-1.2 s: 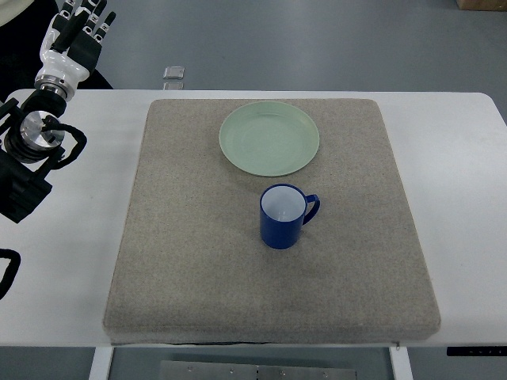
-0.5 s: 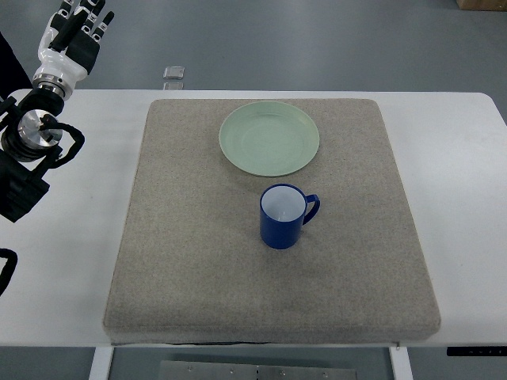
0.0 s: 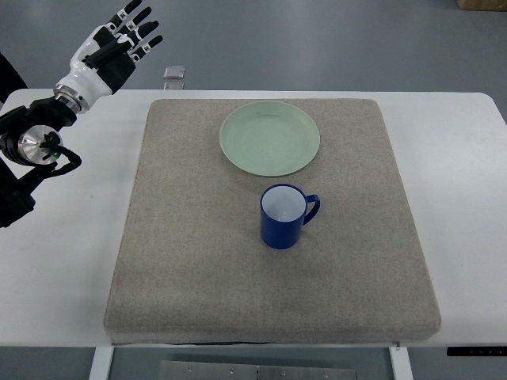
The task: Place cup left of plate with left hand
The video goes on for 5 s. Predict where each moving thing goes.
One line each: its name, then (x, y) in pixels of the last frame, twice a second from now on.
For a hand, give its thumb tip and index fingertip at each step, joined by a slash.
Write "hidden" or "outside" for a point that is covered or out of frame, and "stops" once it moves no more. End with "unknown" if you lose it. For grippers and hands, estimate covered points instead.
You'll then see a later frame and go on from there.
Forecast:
blue mug with white interior: (285, 216) (285, 216) (285, 216) (285, 216) (285, 216) (285, 216) (285, 216) (285, 216) (288, 213) (286, 199) (252, 153)
black and white left robot hand: (130, 45)/(140, 2) (197, 134)/(212, 82) (229, 204)/(255, 149) (244, 213)/(270, 159) (260, 223)/(284, 168) (271, 229)/(295, 174) (279, 233)/(302, 179) (288, 237)/(310, 183) (292, 232)/(310, 187) (294, 213)/(299, 175) (265, 164)/(258, 128)

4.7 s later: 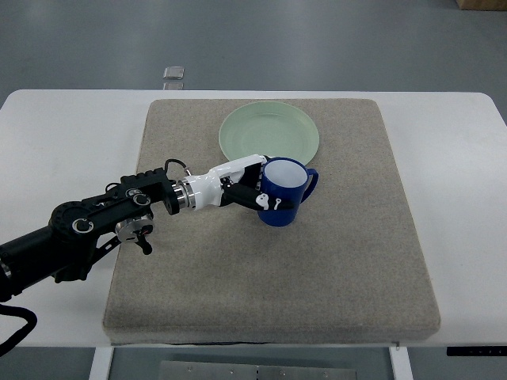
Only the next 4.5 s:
blue mug with white interior: (284, 192) (228, 125) (181, 113) (164, 117) (167, 126) (171, 130) stops
black and white left robot hand: (294, 205)/(296, 168) (244, 134)/(229, 98) (200, 121)/(179, 86) (183, 123)/(160, 90) (188, 131)/(164, 99) (191, 132)/(175, 96) (187, 117)/(165, 74) (168, 80)/(137, 33) (135, 24)/(101, 2) (123, 3)/(88, 0)

